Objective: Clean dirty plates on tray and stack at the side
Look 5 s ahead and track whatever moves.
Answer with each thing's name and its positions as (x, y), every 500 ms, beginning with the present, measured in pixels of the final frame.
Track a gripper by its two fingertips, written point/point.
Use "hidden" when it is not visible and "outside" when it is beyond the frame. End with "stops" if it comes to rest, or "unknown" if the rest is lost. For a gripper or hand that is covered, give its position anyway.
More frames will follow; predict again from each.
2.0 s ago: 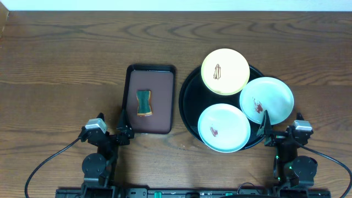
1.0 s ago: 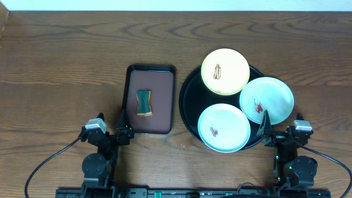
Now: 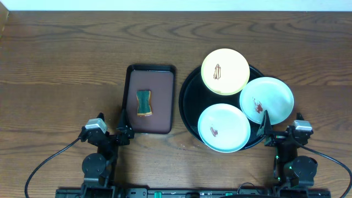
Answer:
robot's left gripper: (103, 115)/(124, 111) (103, 115)/(124, 111) (103, 115)/(124, 111) (103, 114)/(124, 111) (117, 110)/(137, 112) (108, 97)/(131, 94) (124, 104)/(146, 98) (138, 108)/(147, 107) (137, 103)/(149, 101) (144, 102)/(145, 102) (138, 108)/(150, 105)
robot's right gripper: (266, 111)/(297, 114) (266, 111)/(297, 114) (266, 111)/(297, 114) (270, 110)/(300, 114) (260, 110)/(287, 110) (256, 93)/(283, 92) (236, 89)/(256, 92) (219, 97)/(238, 95) (219, 96)/(238, 95) (219, 96)/(238, 95) (225, 87)/(251, 85)

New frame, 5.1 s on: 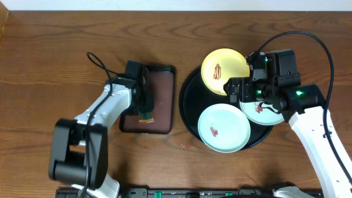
green and yellow sponge: (146, 110) (146, 115) (144, 111) (148, 108) (171, 110) (194, 111) (211, 112) (206, 108) (203, 111) (206, 111) (196, 93)
light blue plate: (224, 128) (224, 128) (220, 123) (216, 119) (215, 117) (213, 116) (212, 114) (210, 114) stops
light blue plate: (267, 101) (267, 101) (266, 101) (266, 101) (266, 103) (267, 104) (267, 105) (266, 106) stops
robot's left gripper: (141, 109)/(149, 108) (145, 114)/(146, 114) (141, 106)/(143, 106) (141, 108)/(143, 107) (154, 102)/(155, 102) (203, 103)/(204, 103) (206, 111)/(208, 111) (186, 107)/(188, 107) (210, 108)/(211, 108) (190, 111)/(191, 111) (169, 96)/(170, 96)
robot's right gripper: (225, 87)/(251, 85) (232, 102)/(246, 102) (245, 126)/(254, 128) (238, 123)/(238, 123) (234, 115)/(237, 116) (235, 116)/(235, 116) (235, 116)/(235, 116) stops

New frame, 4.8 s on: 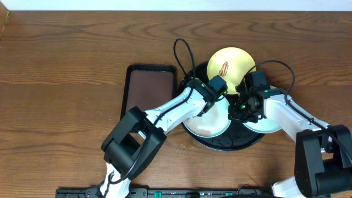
green and yellow sponge: (209, 101) (177, 83) (140, 108) stops
light blue plate: (207, 114) (209, 114) (209, 114) (188, 98) (167, 82) (139, 81) (143, 71) (151, 70) (155, 70) (189, 72) (271, 62)
robot's left gripper: (177, 104)/(178, 105) (155, 90)/(156, 89) (130, 108)/(143, 104) (100, 103)/(122, 93) (95, 103)/(118, 93) stops
robot's right gripper: (231, 117)/(231, 117) (233, 117)/(233, 117) (232, 117)/(235, 117) (232, 110)/(232, 110) (190, 72)/(190, 72) (160, 66)/(160, 66) (163, 53)/(163, 53) (161, 56)/(161, 56) (161, 55)/(161, 55) (182, 68)/(182, 68) (294, 71)/(294, 71)

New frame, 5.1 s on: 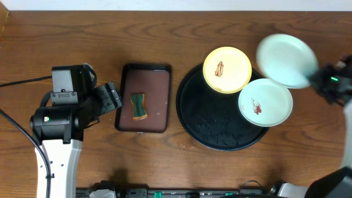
light blue plate: (287, 61) (316, 92) (320, 98) stops
light blue plate: (266, 102) (266, 102) (266, 102) (266, 102) (265, 101) (239, 101) (219, 117) (218, 117) stops
robot's left gripper: (95, 103)/(117, 93) (95, 103)/(117, 93) (95, 103)/(117, 93) (95, 103)/(118, 93) (95, 103)/(118, 93) (95, 103)/(117, 93) (94, 100)/(117, 89) (97, 105)/(120, 94) (106, 112)/(128, 102) (114, 110)/(136, 103) (126, 108)/(141, 105)
robot's right gripper: (312, 78)/(312, 78) (339, 120)/(339, 120) (313, 86)/(326, 101) (295, 99)/(307, 104) (290, 111)/(290, 111) (262, 104)/(262, 104) (238, 121)/(246, 126) (243, 109)/(249, 109) (241, 111)/(246, 111) (236, 113)/(240, 113) (238, 113)/(238, 113)

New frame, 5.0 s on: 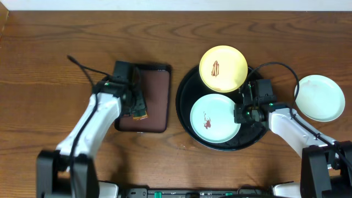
green and yellow sponge: (139, 107) (139, 109) (138, 109) (139, 114) (139, 112) (143, 112) (148, 112) (149, 113) (148, 114) stops
robot's left gripper: (126, 108)/(141, 105) (137, 110)/(138, 110) (129, 108)/(140, 105) (137, 121)/(138, 120) (130, 101)/(143, 99) (140, 108)/(141, 108) (141, 104)/(152, 101) (147, 111)/(148, 111) (140, 109)/(153, 106) (145, 115)/(146, 115) (138, 111)/(151, 108)

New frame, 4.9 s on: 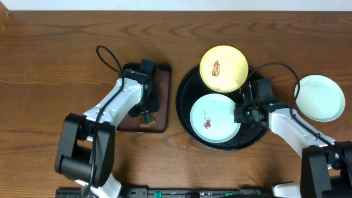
green and yellow sponge: (146, 114) (146, 115) (145, 118) (183, 116) (214, 116) (214, 117) (217, 104) (209, 87) (203, 100) (204, 112) (206, 105)
robot's left gripper: (139, 112)/(151, 109) (139, 114)/(146, 111) (142, 115)/(143, 115) (183, 99)/(184, 98) (217, 113)/(219, 113) (206, 114)/(207, 114) (189, 102)/(190, 103) (173, 89)/(174, 89) (200, 92)/(201, 92) (201, 108)/(202, 108) (190, 103)/(191, 104)

